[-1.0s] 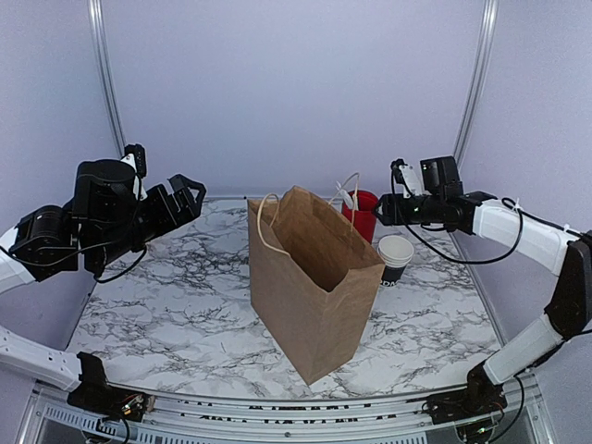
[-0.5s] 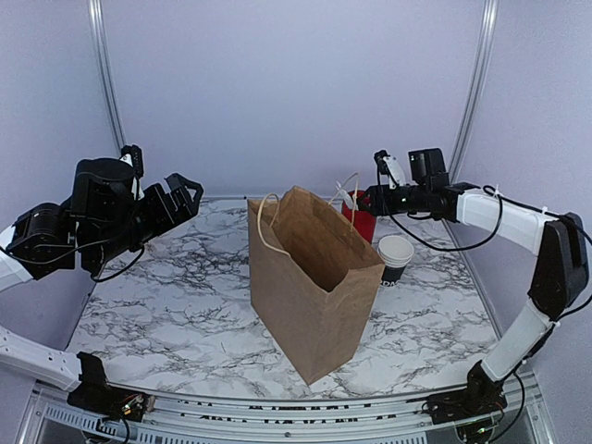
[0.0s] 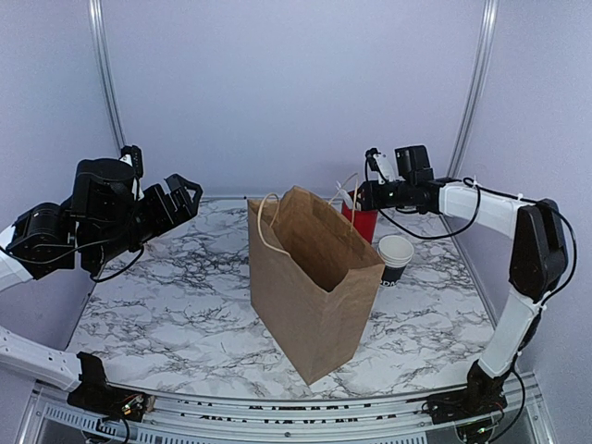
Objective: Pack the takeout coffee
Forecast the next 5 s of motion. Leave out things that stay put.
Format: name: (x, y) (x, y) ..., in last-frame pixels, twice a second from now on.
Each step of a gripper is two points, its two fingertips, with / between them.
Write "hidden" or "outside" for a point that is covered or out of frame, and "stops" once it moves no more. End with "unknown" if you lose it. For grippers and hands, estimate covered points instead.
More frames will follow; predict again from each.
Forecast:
white wrapped straw: hidden hidden hidden (368, 205) (380, 191) (390, 181) (394, 158) (389, 136) (373, 125) (358, 141) (342, 187)
robot's right gripper: (355, 196)/(365, 196) (357, 192)/(366, 191) (361, 191)/(361, 191) (369, 172)/(369, 172) (384, 152)/(385, 152) (396, 131)/(396, 131) (406, 105)/(406, 105) (408, 80)/(408, 80) (401, 59)/(401, 59) (381, 61)/(381, 61) (338, 99)/(339, 99)

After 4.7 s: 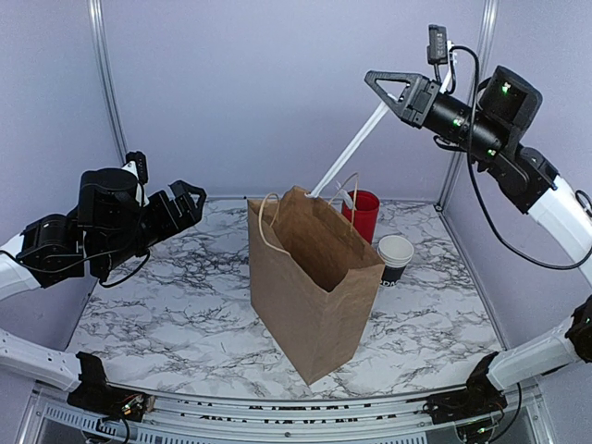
white wrapped straw: (352, 147) (336, 214) (320, 281) (316, 295) stops
robot's left gripper: (168, 213)/(203, 193) (170, 216)/(206, 196) (168, 220)/(204, 202) (158, 216)/(192, 198) (151, 224)/(187, 213) (140, 239)/(174, 230) (119, 241)/(152, 230) (94, 257)/(126, 244) (92, 264)/(124, 252) (105, 253)/(137, 246) (108, 247)/(139, 242)
robot's right gripper: (367, 77)/(367, 77) (324, 115)/(331, 115) (327, 123)/(357, 122) (412, 161)/(445, 168) (437, 245)/(471, 253) (453, 255)/(485, 265) (440, 255)/(472, 259) (439, 246)/(473, 251) stops

